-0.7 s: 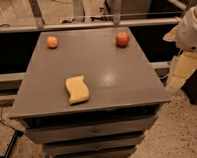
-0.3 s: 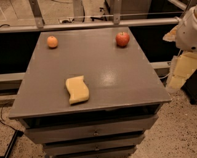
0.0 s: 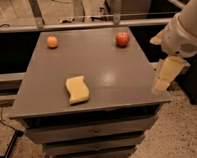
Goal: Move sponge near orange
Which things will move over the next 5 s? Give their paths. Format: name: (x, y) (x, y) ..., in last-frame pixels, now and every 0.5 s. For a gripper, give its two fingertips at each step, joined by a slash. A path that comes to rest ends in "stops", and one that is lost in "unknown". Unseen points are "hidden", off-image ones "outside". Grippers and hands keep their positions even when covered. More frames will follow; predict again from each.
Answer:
yellow sponge: (77, 90) (77, 90) (77, 90) (77, 90) (77, 90) (77, 90) (77, 89) (80, 84) (87, 73) (98, 62) (97, 60)
robot gripper: (156, 92)/(151, 42) (127, 97)/(124, 51) (105, 101)/(103, 57) (93, 102)/(91, 59) (86, 103)/(85, 63) (81, 104)/(81, 69) (78, 101)/(80, 74) (80, 95)/(82, 74) (87, 84)/(89, 63) (99, 73)/(101, 51) (98, 71)/(100, 50)

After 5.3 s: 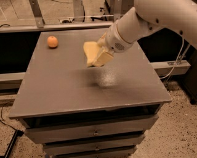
yellow sponge: (94, 54) (87, 45) (80, 39) (74, 39) (71, 40) (68, 42) (66, 43) (66, 45) (66, 47) stops
robot gripper: (94, 64)/(97, 44) (87, 54)/(90, 36) (79, 47)/(83, 32) (73, 47)/(77, 32) (70, 48)/(74, 34) (67, 49)/(71, 35) (65, 50)/(70, 36) (64, 52)/(69, 34) (65, 53)/(70, 28) (68, 51)/(74, 22) (75, 53)/(84, 20)

